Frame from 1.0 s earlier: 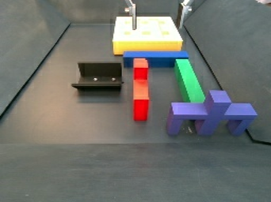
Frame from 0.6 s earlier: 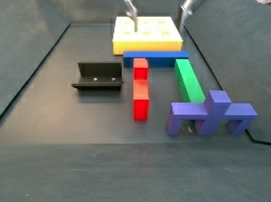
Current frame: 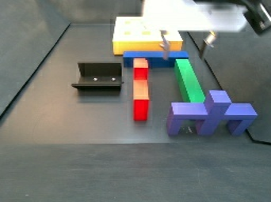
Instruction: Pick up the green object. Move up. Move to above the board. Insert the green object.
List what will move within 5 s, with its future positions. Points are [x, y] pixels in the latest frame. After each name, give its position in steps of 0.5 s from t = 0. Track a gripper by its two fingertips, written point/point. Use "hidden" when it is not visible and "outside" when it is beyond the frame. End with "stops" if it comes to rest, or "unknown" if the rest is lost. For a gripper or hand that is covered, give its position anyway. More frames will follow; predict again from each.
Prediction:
green rectangular bar: [190, 86] [190, 86] [190, 86] [190, 86] [190, 86] [191, 86] [193, 87] [194, 87] [196, 83] [202, 67] hidden
gripper: [167, 58]/[200, 58] [169, 73]/[201, 73] [176, 80]/[207, 81] [175, 87]/[206, 87] [175, 84]/[206, 85] [184, 85]/[198, 85] [186, 86]/[200, 86] [187, 87]/[201, 86] [188, 84]/[202, 84] [196, 51]/[213, 51] outside

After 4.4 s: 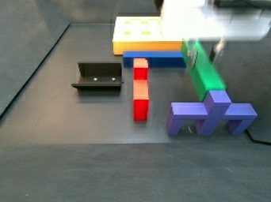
green rectangular bar: [202, 67] hidden hidden hidden hidden hidden hidden [161, 5] [162, 16] [160, 22] [158, 24]
gripper: [193, 63]/[209, 63] outside outside outside outside outside outside outside [155, 13]/[166, 12] [153, 20]/[163, 20] [150, 22]/[160, 21]

